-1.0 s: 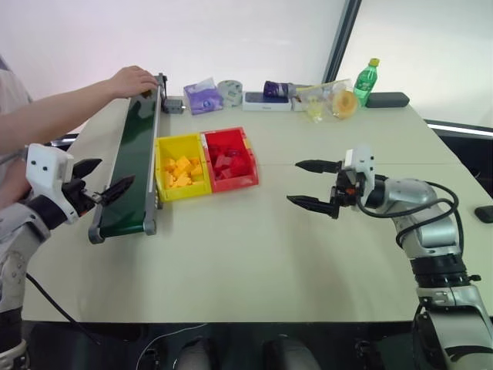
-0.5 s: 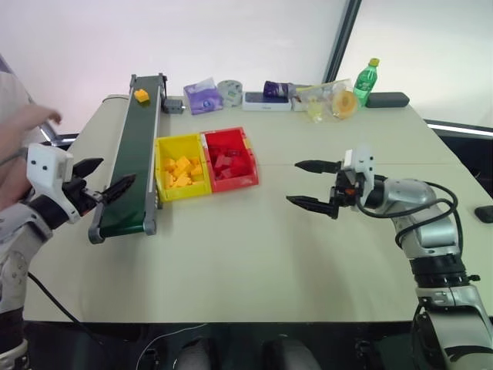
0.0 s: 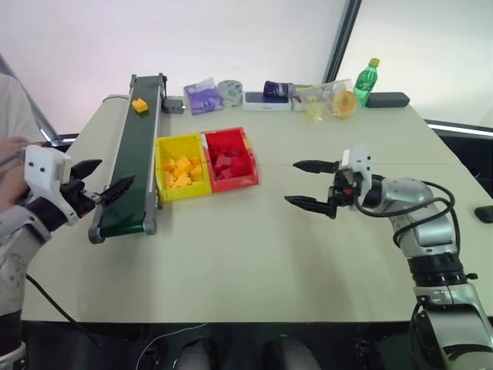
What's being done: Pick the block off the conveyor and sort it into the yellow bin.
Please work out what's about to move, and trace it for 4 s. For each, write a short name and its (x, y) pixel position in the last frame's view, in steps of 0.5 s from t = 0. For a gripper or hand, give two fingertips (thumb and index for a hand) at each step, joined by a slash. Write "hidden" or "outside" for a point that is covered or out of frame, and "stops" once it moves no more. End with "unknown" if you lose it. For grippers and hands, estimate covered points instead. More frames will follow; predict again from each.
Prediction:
yellow toy block: (139, 106) (137, 117) (135, 130) (132, 145) (129, 163) (124, 180) (116, 151) (152, 147) (174, 146)
left gripper: (102, 160)/(135, 175) (100, 159)/(133, 173) (92, 163)/(126, 176) (94, 161)/(130, 164) (109, 163)/(145, 164) (115, 180)/(135, 180) (106, 153)/(125, 153) (142, 148)/(161, 150) (164, 146)/(183, 149)
right gripper: (293, 165)/(284, 197) (292, 165)/(284, 198) (291, 163)/(283, 197) (283, 157)/(277, 192) (282, 160)/(276, 193) (283, 162)/(277, 195) (283, 164)/(277, 197) (286, 161)/(278, 194) (287, 160)/(278, 193)
human hand: (26, 151)/(41, 144) (25, 150)/(40, 143) (28, 150)/(41, 146) (29, 141)/(35, 151) stops

